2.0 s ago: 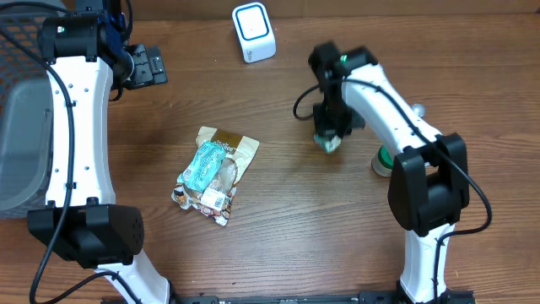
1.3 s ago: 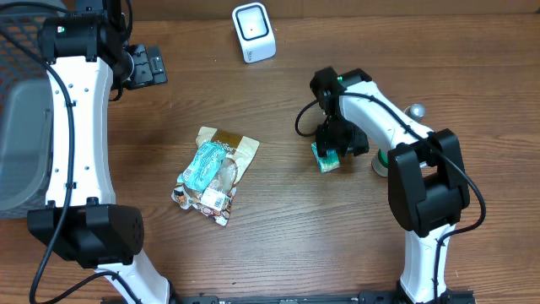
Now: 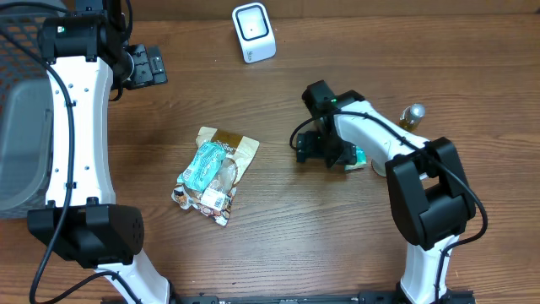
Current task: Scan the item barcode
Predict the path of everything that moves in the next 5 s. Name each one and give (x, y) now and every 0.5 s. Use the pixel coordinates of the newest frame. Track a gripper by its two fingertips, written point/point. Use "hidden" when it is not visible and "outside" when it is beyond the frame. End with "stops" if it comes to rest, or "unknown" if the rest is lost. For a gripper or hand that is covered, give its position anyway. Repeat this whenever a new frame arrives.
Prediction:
robot's right gripper: (314, 164)/(348, 163) (314, 163)/(351, 162) (301, 158)/(336, 160) (281, 161)/(301, 163) (260, 172)/(281, 171) (252, 148)/(277, 145) (239, 145)/(269, 139) (232, 151)/(264, 142) (230, 154)/(261, 142) (228, 155)/(258, 143) (229, 151)/(244, 147)

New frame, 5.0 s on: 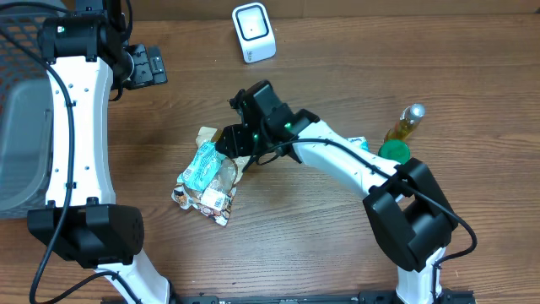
teal wipes packet: (202, 166) (202, 166) (200, 165) (211, 160) (278, 149) (278, 153) (278, 156) stops
robot's right gripper: (229, 151)/(244, 147) (220, 159)/(234, 160) (221, 162)/(231, 163) (238, 150)/(238, 150) (298, 144)/(298, 144) (297, 153)/(297, 153) (297, 152)/(298, 152) (295, 152)/(300, 151) (284, 152)/(312, 150) (286, 146)/(292, 146) (281, 159)/(283, 159)

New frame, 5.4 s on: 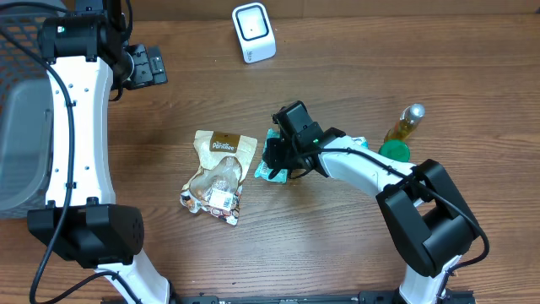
robot's right gripper: (274, 161)/(279, 160) (285, 135)/(290, 135) (286, 143)/(290, 142) (277, 157)/(283, 156) (280, 173)/(285, 172) (272, 158)/(282, 157) (294, 121)/(314, 122) (303, 152)/(319, 153) (299, 156)/(314, 158) (296, 157)/(309, 160) (295, 155)/(306, 158)

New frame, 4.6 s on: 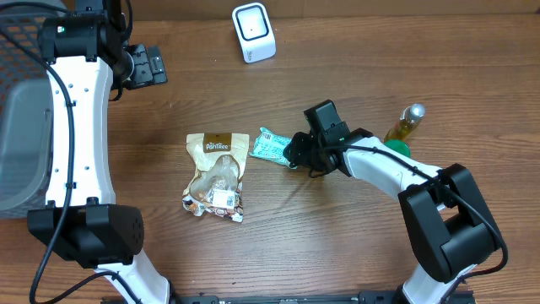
teal wipes packet: (273, 148) (273, 148) (273, 149) (273, 149) (273, 149) (281, 161) (289, 173) (295, 183) stops
robot's right gripper: (295, 157)/(308, 160) (297, 155)/(305, 158) (301, 156)/(301, 156) (301, 156)/(301, 156) (300, 158)/(300, 158) (300, 160)/(300, 160) (303, 155)/(303, 155) (321, 183)/(321, 183) stops

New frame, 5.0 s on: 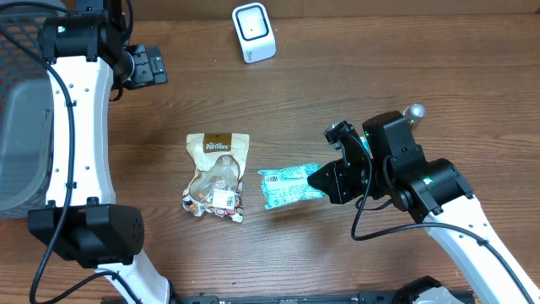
teal wipes packet: (292, 186) (292, 186) (292, 186) (290, 174) (292, 69) (265, 22) (264, 20) (263, 7) (261, 15) (259, 23) (260, 29)
robot's right gripper: (317, 182)/(317, 182) (317, 182)/(317, 182) (317, 182)/(317, 182) (316, 173)/(316, 173) (314, 76)/(314, 76) (280, 30)/(280, 30) (270, 25)/(270, 25) (275, 14)/(275, 14) (273, 28)/(273, 28) (259, 43)/(259, 43) (269, 43)/(269, 43)

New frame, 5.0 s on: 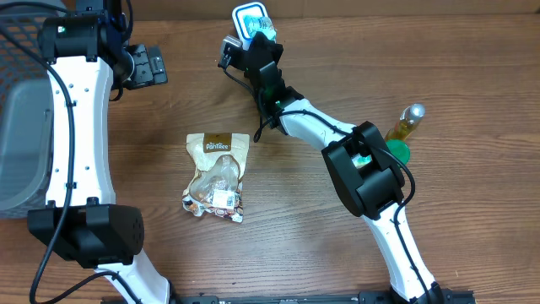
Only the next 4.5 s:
small teal tissue pack: (357, 153) hidden (357, 153) (357, 153) hidden hidden hidden hidden hidden (370, 141)
teal wipes packet: (260, 29) (262, 35) (301, 124) (311, 162) (316, 177) (317, 178) (317, 178) (332, 174) (347, 169) (356, 166)
robot's right gripper: (269, 43)/(269, 43) (272, 43)/(272, 43) (317, 124)/(317, 124) (332, 161)/(347, 155) (303, 144)/(330, 140) (295, 156)/(320, 155) (279, 174)/(305, 173) (312, 183)/(341, 185) (261, 158)/(289, 155) (222, 183)/(258, 169)

